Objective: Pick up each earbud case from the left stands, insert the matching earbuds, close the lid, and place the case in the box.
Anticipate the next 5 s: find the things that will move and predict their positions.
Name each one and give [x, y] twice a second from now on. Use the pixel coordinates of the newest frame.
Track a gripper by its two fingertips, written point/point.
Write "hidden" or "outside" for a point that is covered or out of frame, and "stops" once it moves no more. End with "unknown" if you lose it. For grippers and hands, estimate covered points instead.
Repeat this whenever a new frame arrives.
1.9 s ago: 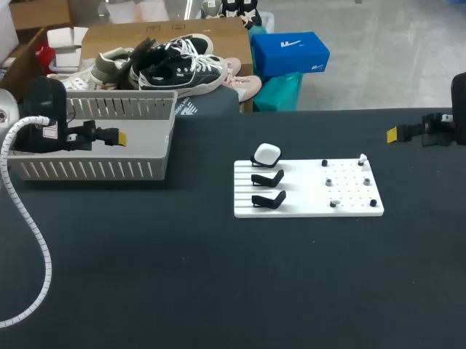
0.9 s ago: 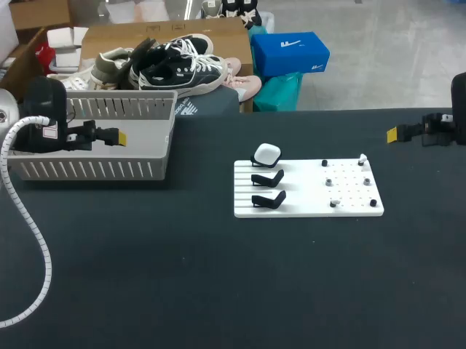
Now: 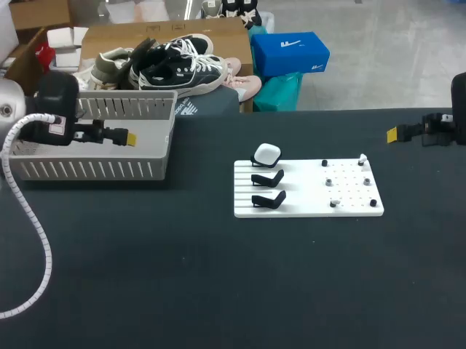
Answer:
robot's left gripper: [103, 138]/[133, 141] [134, 116]/[153, 133] [173, 110]/[180, 135] [209, 122]/[210, 148] [233, 132]/[233, 157] [242, 139]/[243, 160] [247, 143]/[249, 161] [254, 146]/[255, 161] [259, 148]/[260, 160] [263, 149]/[264, 161] [264, 150]/[265, 161]

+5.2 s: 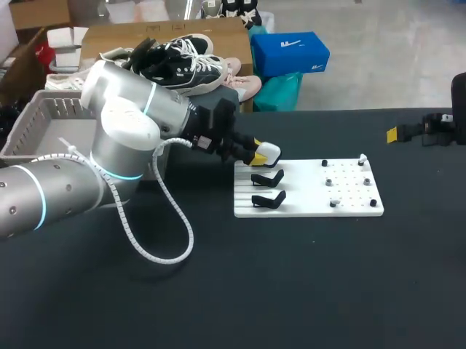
white earbud case: [268, 153] [265, 147] [267, 142] [272, 149] [270, 151] [270, 151] [280, 157] [281, 161] stops
robot's left gripper: [264, 151]/[265, 160] [261, 147]/[262, 154] [265, 141]/[265, 149] [270, 149]/[270, 158] [267, 151]/[268, 159] [267, 151]/[268, 159] [278, 157]/[278, 166] [278, 160]/[278, 168] stops
robot's right gripper: [390, 138]/[422, 140] [390, 138]/[422, 140] [390, 138]/[422, 140] [390, 138]/[422, 140] [390, 138]/[422, 140] [390, 138]/[422, 140] [387, 144]/[419, 142] [355, 163]/[387, 154] [330, 171]/[362, 158] [307, 173]/[340, 159] [293, 171]/[327, 157]

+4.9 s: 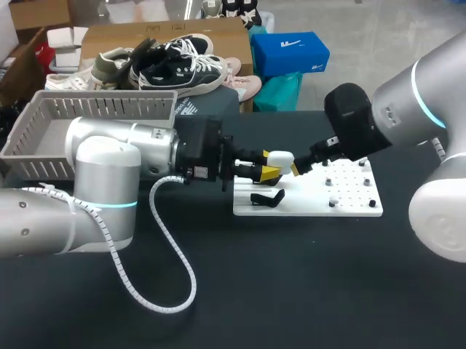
robot's right gripper: [296, 171]/[329, 157] [287, 170]/[320, 157] [285, 168]/[318, 155] [286, 166]/[319, 154] [285, 165]/[318, 152] [285, 152]/[319, 140] [304, 139]/[339, 129] [334, 148]/[370, 135] [351, 160]/[385, 138] [352, 161]/[379, 142] [357, 160]/[373, 151]

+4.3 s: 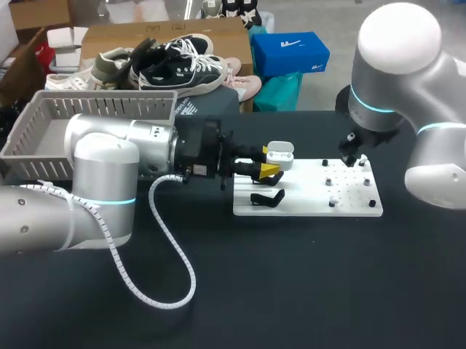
white earbud: [363, 159] hidden hidden hidden hidden hidden hidden hidden [340, 142] [312, 147] [296, 150]
robot's right gripper: [353, 161]/[383, 139] [356, 161]/[374, 149] [359, 161]/[372, 152] [362, 162]/[371, 157] [363, 163]/[369, 159] [363, 162]/[369, 159] [363, 153]/[368, 149] [357, 139]/[363, 136] [336, 153]/[344, 149] [300, 155]/[308, 151] [295, 156]/[302, 153]

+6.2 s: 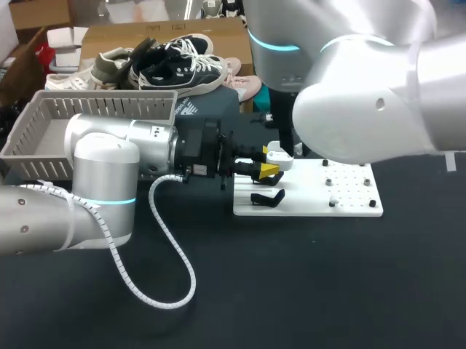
white earbud: [298, 150] [293, 149] [287, 147] [287, 147] [288, 147] [288, 148] [288, 150] [287, 151] stops
robot's right gripper: [296, 153]/[304, 153] [296, 154]/[304, 154] [283, 150]/[291, 150] [285, 150]/[293, 150] [286, 149]/[294, 148] [286, 151]/[293, 150] [286, 153]/[293, 152] [286, 155]/[293, 153] [282, 157]/[292, 155] [277, 147]/[295, 145] [304, 149]/[326, 150]

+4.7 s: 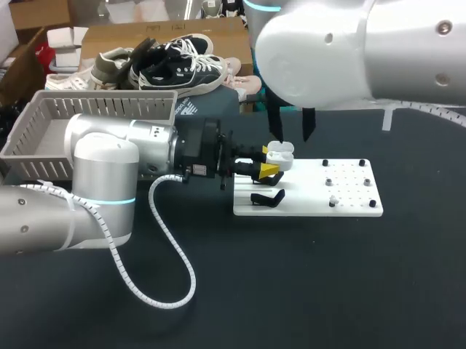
white earbud: [333, 201] [333, 201] [333, 201] [333, 201] [333, 201] [333, 201] [333, 201] [333, 201] [333, 200] [335, 195] [338, 190]
robot's right gripper: [284, 140]/[304, 138] [319, 164]/[341, 165] [330, 187]/[351, 194] [327, 197]/[346, 204] [328, 198]/[344, 205] [329, 200]/[344, 205] [331, 200]/[342, 205] [332, 201]/[341, 204] [332, 201]/[339, 204] [334, 196]/[341, 198] [338, 180]/[345, 182]

